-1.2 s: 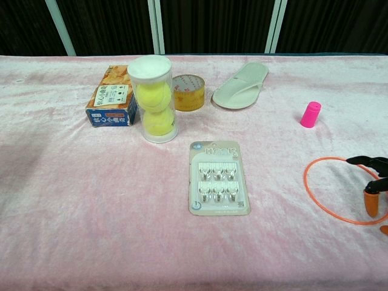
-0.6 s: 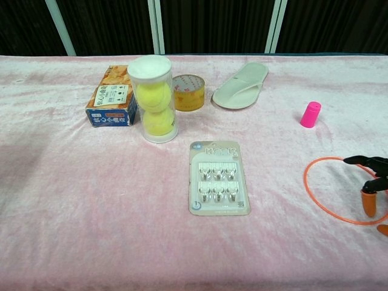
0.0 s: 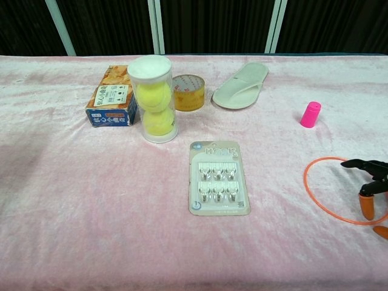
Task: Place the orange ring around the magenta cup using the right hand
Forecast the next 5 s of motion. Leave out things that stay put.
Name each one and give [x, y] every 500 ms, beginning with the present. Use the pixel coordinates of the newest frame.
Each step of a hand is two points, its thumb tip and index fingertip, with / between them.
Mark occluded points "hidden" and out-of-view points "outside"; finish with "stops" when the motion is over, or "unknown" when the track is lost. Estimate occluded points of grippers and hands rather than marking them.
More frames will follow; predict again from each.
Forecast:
orange ring: [349, 190] [350, 190] [354, 186] [364, 171] [372, 139] [361, 104] [335, 98] [322, 111] [319, 124] stops
right robot hand: [373, 229]/[370, 219] [371, 227]/[372, 222] [371, 227]/[373, 223] [380, 214]/[380, 210] [387, 178]/[387, 174] [375, 135]/[374, 132] [347, 125]/[347, 122] [339, 131]/[333, 126] [363, 122]/[345, 114] [387, 104]/[366, 95] outside

